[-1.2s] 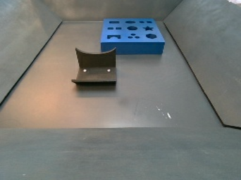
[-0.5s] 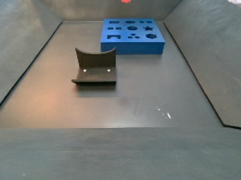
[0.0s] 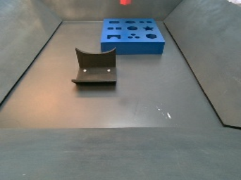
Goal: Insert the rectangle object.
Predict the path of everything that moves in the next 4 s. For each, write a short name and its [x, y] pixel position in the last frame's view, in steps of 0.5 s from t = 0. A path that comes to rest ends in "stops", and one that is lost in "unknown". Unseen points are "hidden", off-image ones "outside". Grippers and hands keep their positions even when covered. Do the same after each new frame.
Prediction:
red rectangular peg: [125, 2] [121, 4] [119, 6] [113, 8] [112, 10] [113, 11] [114, 11] [116, 12] [117, 13]

